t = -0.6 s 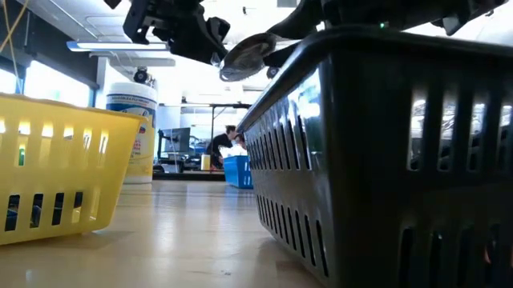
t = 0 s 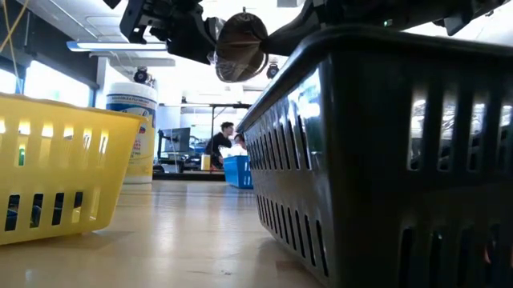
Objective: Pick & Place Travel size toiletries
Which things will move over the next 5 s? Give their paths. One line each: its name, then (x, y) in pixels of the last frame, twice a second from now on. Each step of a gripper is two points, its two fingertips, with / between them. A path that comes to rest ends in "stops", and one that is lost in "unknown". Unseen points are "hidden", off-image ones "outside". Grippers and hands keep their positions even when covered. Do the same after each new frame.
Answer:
toiletry bottle in clear plastic bag: (240, 47) (251, 34) (263, 21) (279, 18) (353, 18) (411, 48) (433, 60) (447, 68) (457, 82) stops
robot's left gripper: (231, 69)/(231, 69) (223, 64)/(206, 61) (184, 52)/(162, 37) (149, 40)/(149, 40) (146, 66)/(147, 66) (147, 63)/(147, 63) (148, 63)/(148, 63) (147, 65)/(147, 65) (154, 51)/(154, 51) (156, 44)/(156, 44) (158, 76)/(158, 76)
robot's right gripper: (260, 69)/(260, 67) (260, 71)/(260, 70) (271, 58)/(271, 58) (301, 34)/(301, 34) (365, 40)/(364, 40) (437, 57)/(436, 57) (455, 111)/(447, 113) (503, 61)/(423, 96) outside outside (356, 42)/(355, 42)

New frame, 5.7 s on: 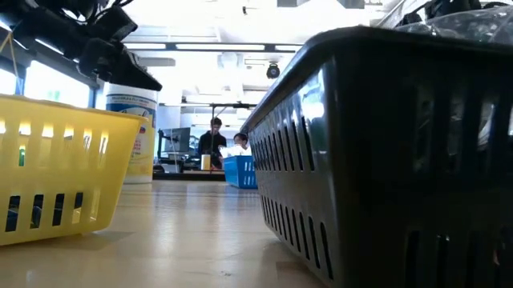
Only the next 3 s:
robot's left gripper: (161, 88)/(161, 88) (148, 67)/(148, 67) (132, 47)/(132, 47) (133, 68)/(133, 68) (138, 90)/(138, 90) (132, 85)/(132, 85) (130, 86)/(130, 86)
robot's right gripper: (351, 93)/(351, 93) (368, 66)/(368, 66) (402, 46)/(402, 47) (389, 83)/(388, 83) (390, 86)/(390, 87) (402, 77)/(402, 77) (410, 68)/(410, 68)

